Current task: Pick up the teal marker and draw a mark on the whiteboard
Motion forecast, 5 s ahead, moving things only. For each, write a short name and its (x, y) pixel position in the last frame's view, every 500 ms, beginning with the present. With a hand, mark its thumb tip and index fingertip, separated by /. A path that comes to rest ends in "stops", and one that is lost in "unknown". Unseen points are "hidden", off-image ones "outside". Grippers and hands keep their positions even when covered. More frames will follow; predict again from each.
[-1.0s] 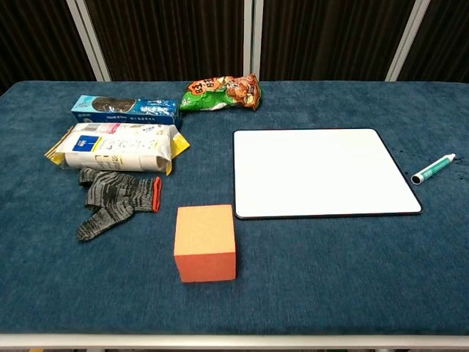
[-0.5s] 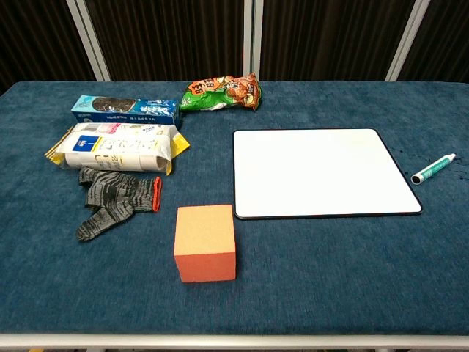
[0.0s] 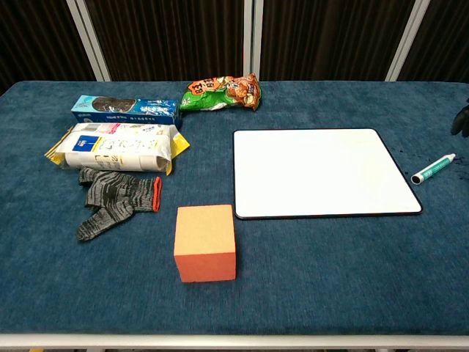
teal marker: (433, 169) (433, 169) (433, 169) (433, 165) (412, 142) (355, 111) (314, 118) (295, 128) (293, 129) (294, 134) (288, 137)
right robot hand: (468, 175)/(464, 136) (439, 184)/(418, 167) (432, 180)/(416, 167) (428, 174)/(418, 165) (406, 146)/(401, 136) (355, 104)/(358, 95) (316, 109)/(320, 102) (295, 120)/(299, 111) (290, 122)/(294, 114) (289, 128)/(292, 119) (284, 131)/(286, 122)

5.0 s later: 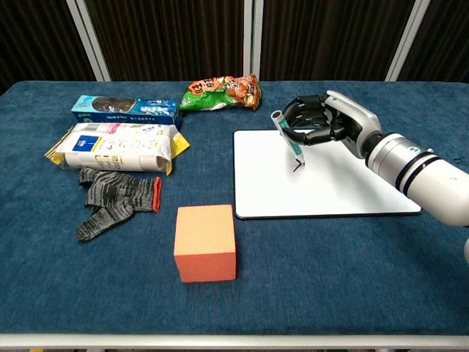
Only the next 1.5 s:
teal marker: (288, 137) (314, 126) (378, 131) (420, 152)
right robot hand: (284, 131)/(286, 122) (309, 120)/(311, 111) (369, 135)/(367, 125) (412, 160)/(406, 150)

